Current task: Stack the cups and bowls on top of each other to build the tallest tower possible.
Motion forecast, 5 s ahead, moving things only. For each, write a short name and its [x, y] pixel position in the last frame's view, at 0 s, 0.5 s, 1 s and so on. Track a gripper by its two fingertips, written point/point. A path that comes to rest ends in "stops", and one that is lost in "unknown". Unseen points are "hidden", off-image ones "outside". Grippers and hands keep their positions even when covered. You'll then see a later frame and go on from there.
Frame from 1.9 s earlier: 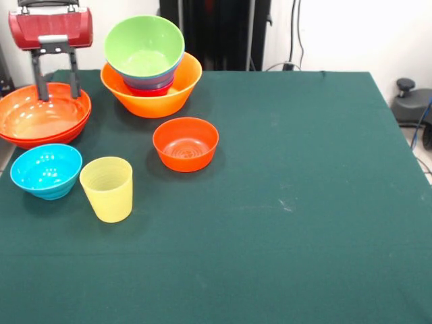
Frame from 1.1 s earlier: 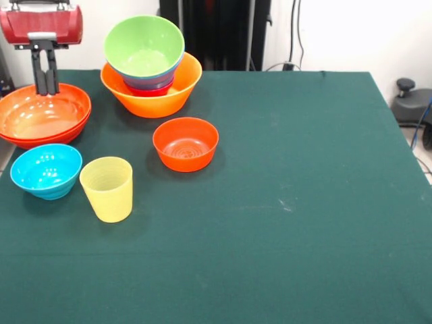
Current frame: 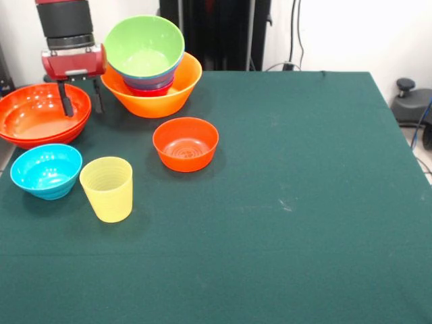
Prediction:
turquoise bowl: [47, 171] [47, 171] [46, 172] [37, 182] [34, 185] stops
shallow red-orange bowls: [43, 115] [43, 115] [56, 103] [62, 108] [63, 110] [53, 109] [42, 108] [27, 120] [25, 122] [26, 118] [26, 114]
gripper: [102, 112]/[81, 115] [108, 109]/[87, 113] [120, 122]/[100, 126] [114, 139]/[99, 142] [106, 144]/[106, 144] [115, 142]/[94, 145] [108, 136]/[86, 138] [97, 116]/[75, 118] [80, 94]/[58, 95] [104, 106]/[83, 108] [109, 126]/[109, 126]

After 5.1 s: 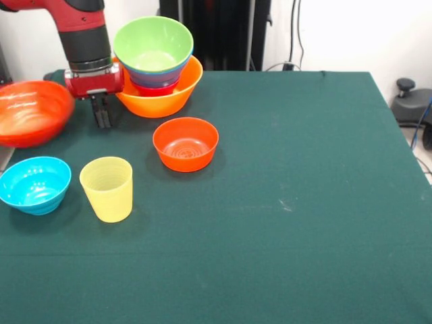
gripper: [110, 127]/[110, 127] [109, 127]/[109, 127] [109, 127]/[109, 127] [109, 127]/[109, 127] [97, 123]/[97, 123] [79, 112]/[79, 112] [77, 88]/[77, 88] [59, 59]/[59, 59] [98, 71]/[98, 71] [132, 78]/[132, 78] [122, 84]/[122, 84]

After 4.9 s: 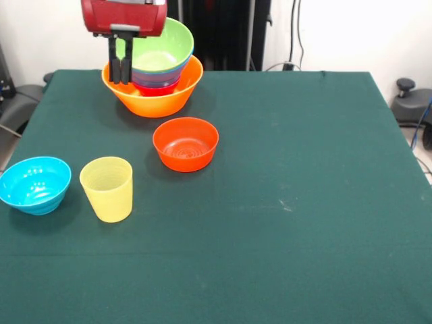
small orange bowl: [186, 144] [186, 144] [186, 144] [186, 144] [186, 144] [185, 143] [173, 141] [168, 142] [165, 143] [155, 142] [155, 142]
gripper: [124, 83]/[124, 83] [119, 107]/[119, 107] [137, 112]/[137, 112] [164, 107]/[164, 107] [179, 113]/[179, 113] [195, 131]/[173, 130] [185, 142]/[164, 141] [178, 148]/[157, 147] [176, 148]/[154, 146] [148, 138]/[125, 135] [133, 131]/[110, 128]

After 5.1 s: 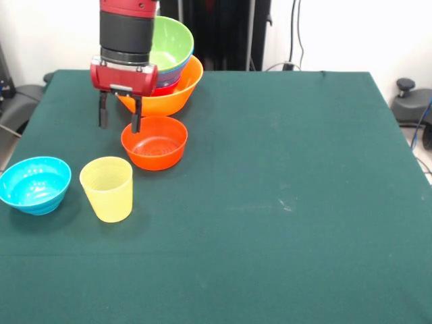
small orange bowl: [155, 142] [155, 141] [152, 138] [157, 141] [158, 143] [140, 119] [124, 78] [112, 43] [107, 15] [129, 12] [151, 45]
gripper: [134, 132]/[111, 128] [148, 141]/[125, 139] [144, 149]/[122, 147] [144, 151]/[130, 150] [132, 150]/[131, 150] [108, 110]/[108, 110] [88, 67]/[88, 67] [83, 40]/[83, 40] [76, 7]/[76, 7] [101, 4]/[101, 4] [127, 10]/[119, 9]

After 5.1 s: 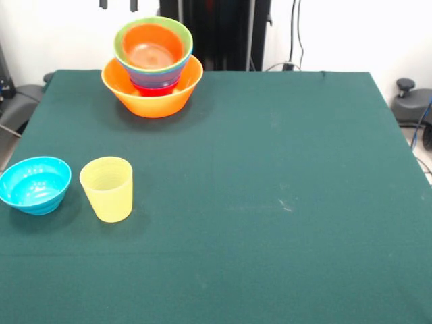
gripper: [134, 10]/[113, 9] [131, 9]/[109, 8] [123, 7]/[101, 6] [121, 26]/[96, 25] [117, 71]/[89, 71] [118, 127]/[87, 128] [141, 175]/[109, 178] [140, 182]/[110, 185] [106, 171]/[79, 172] [110, 169]/[82, 171] [115, 178]/[88, 180]

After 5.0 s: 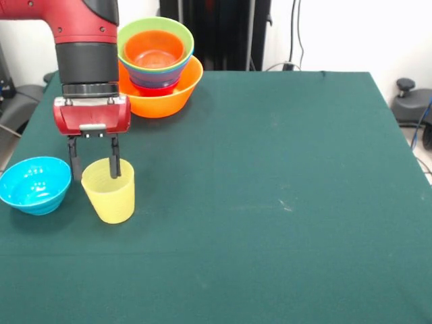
yellow cup: [110, 190] [101, 192] [110, 189] [115, 185] [134, 176] [130, 176] [131, 176] [139, 179] [134, 183] [122, 180] [109, 171]
gripper: [115, 178]/[88, 180] [105, 198]/[77, 200] [117, 205]/[89, 207] [119, 199]/[91, 202] [128, 159]/[100, 161] [129, 142]/[101, 143] [152, 162]/[126, 164] [165, 184]/[138, 186] [156, 191]/[129, 194] [144, 180]/[116, 182] [117, 154]/[90, 154]

